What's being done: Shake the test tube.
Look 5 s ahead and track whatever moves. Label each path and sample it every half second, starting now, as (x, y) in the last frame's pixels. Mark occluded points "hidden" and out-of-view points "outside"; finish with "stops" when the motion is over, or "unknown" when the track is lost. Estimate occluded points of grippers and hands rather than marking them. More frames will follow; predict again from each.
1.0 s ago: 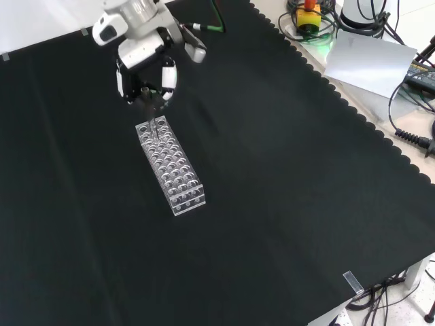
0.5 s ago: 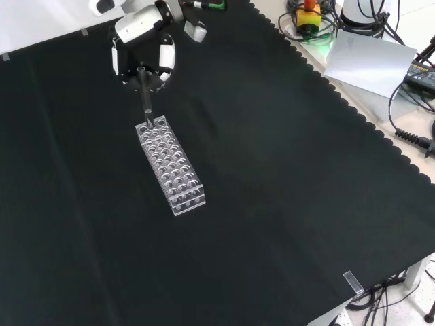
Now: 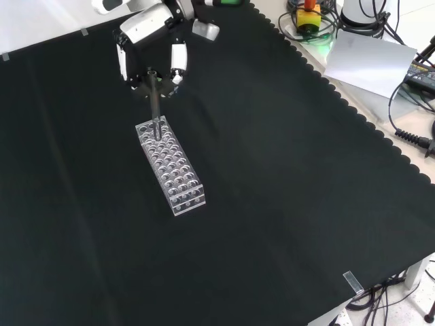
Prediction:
clear test tube: (155, 106) (154, 91) (147, 69) (139, 45) (144, 59) (162, 90) (169, 91) (154, 61) (139, 31) (144, 58) (156, 87)
robot's hand: (162, 90) (162, 78) (147, 39) (137, 13) (146, 41) (174, 83) (180, 83) (159, 49) (142, 16) (148, 40) (160, 73)

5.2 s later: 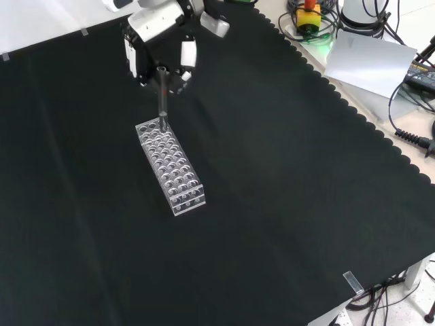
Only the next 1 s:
clear test tube: (162, 99) (149, 71) (135, 43)
robot's hand: (171, 85) (159, 69) (138, 29)

